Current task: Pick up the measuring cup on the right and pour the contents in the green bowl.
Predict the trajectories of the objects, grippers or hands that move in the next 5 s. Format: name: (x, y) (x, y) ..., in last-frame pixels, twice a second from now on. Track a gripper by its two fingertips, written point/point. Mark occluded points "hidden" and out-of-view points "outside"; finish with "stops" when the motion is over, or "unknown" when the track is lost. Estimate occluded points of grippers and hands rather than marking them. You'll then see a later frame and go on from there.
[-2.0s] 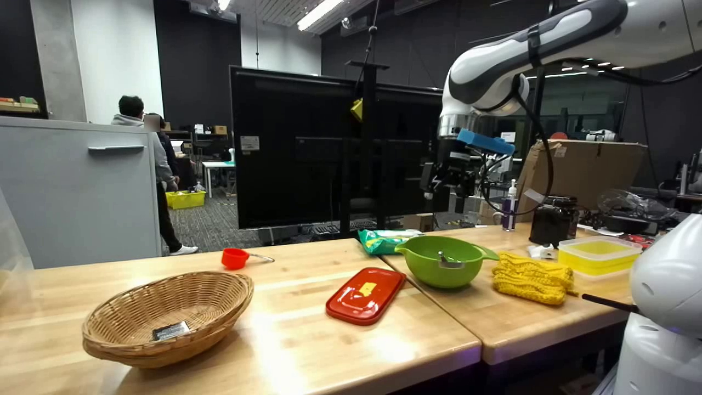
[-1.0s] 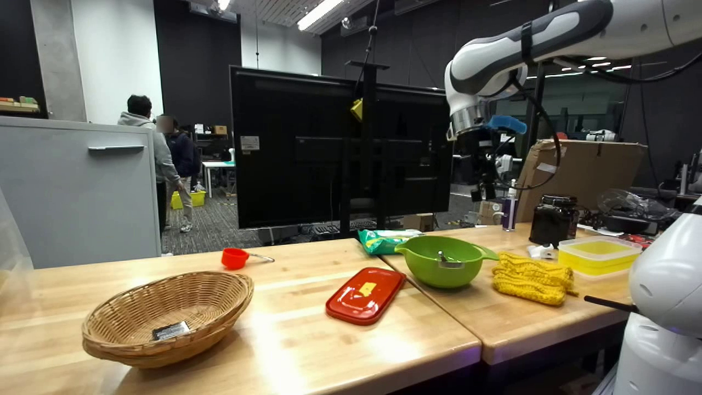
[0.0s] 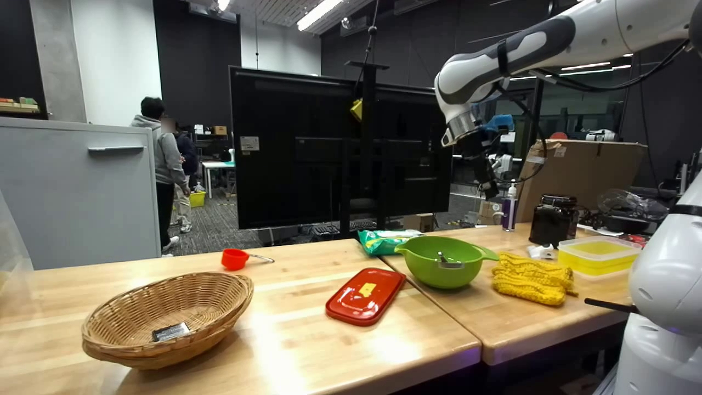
gripper: (495, 194)/(492, 197) (496, 193)/(507, 193) (503, 192)/(516, 189) (477, 201)/(493, 198) (495, 207)/(517, 203) (506, 207)/(531, 203) (499, 210)/(525, 206) (455, 209)/(478, 207) (388, 216)/(408, 215) (366, 221)/(386, 221) (374, 220)/(393, 219)

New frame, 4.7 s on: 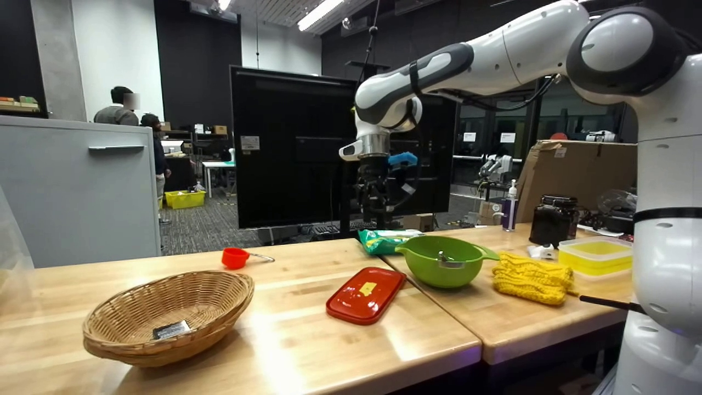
gripper: (368, 222)/(387, 221) (379, 216)/(398, 215) (393, 208)/(409, 207) (419, 210)/(431, 207) (428, 215)/(439, 211) (443, 221)/(452, 217) (455, 233)/(463, 234) (458, 242)/(468, 243) stops

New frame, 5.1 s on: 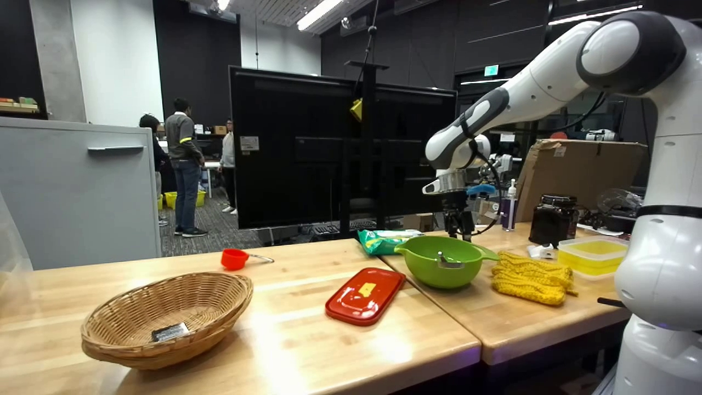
gripper: (455, 246)/(468, 248) (450, 253)/(463, 254) (450, 253)/(462, 253) (453, 256)/(458, 256) (457, 258)/(459, 257) (461, 251)/(463, 251) (464, 238)/(467, 237) (469, 222)/(471, 222) (468, 217)/(474, 216) (471, 221)/(485, 217) (472, 232)/(488, 227)

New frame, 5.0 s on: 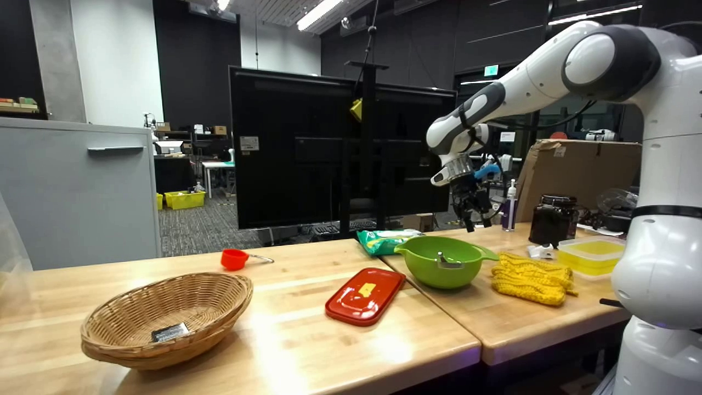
red measuring cup: hidden hidden hidden hidden hidden hidden (449, 242) (445, 236) (442, 224) (446, 218) (453, 216)
gripper: (472, 232)/(488, 227) (470, 243)/(487, 237) (467, 250)/(485, 244) (464, 255)/(481, 248) (465, 256)/(475, 253) (468, 258)/(471, 257) (467, 255)/(469, 255) (462, 246)/(462, 246) (459, 233)/(460, 233) (462, 223)/(463, 223) (463, 219)/(464, 219)

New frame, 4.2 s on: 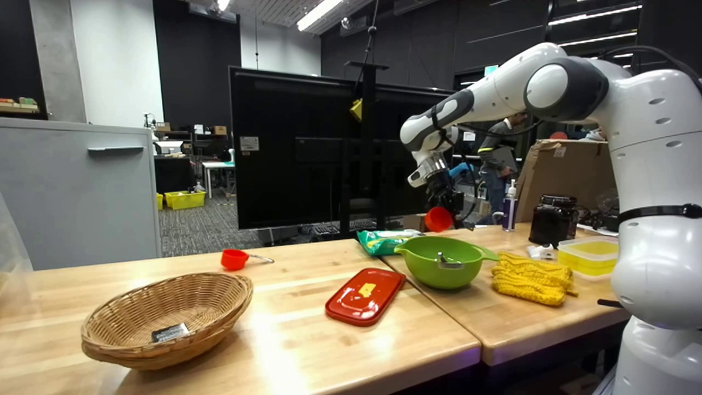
red measuring cup: (442, 219) (449, 218) (455, 216) (463, 216) (473, 224) (465, 229) (451, 227) (448, 224) (456, 218) (468, 212) (474, 206)
gripper: (460, 228)/(461, 228) (463, 222)/(463, 221) (467, 219)/(468, 218) (487, 222)/(488, 222) (499, 231)/(500, 231) (489, 235)/(490, 235) (474, 233)/(474, 233) (467, 231)/(467, 231) (478, 228)/(478, 228) (490, 218)/(491, 219) (497, 211)/(498, 212)

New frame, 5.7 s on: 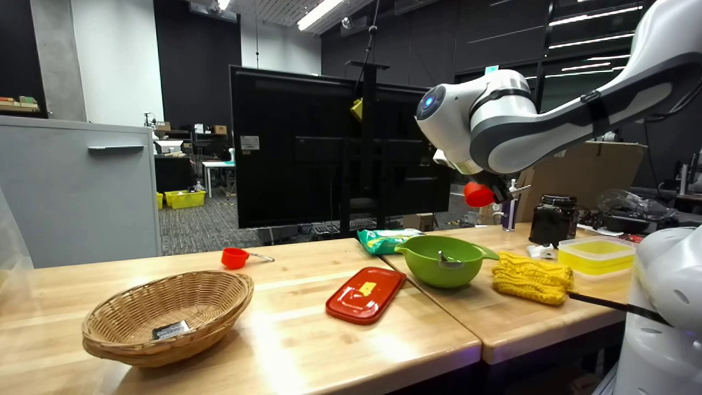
red measuring cup: (482, 194) (484, 193) (486, 192) (479, 202) (476, 201) (476, 198) (475, 202) (473, 208) (472, 214) (474, 219) (476, 222)
gripper: (507, 197)/(507, 198) (511, 191)/(511, 191) (511, 195)/(511, 196) (502, 210)/(502, 211) (498, 212)/(498, 212) (498, 211)/(498, 211) (495, 212)/(495, 212) (493, 217)/(493, 217) (494, 222)/(494, 221) (496, 226)/(496, 226) (498, 228)/(498, 227)

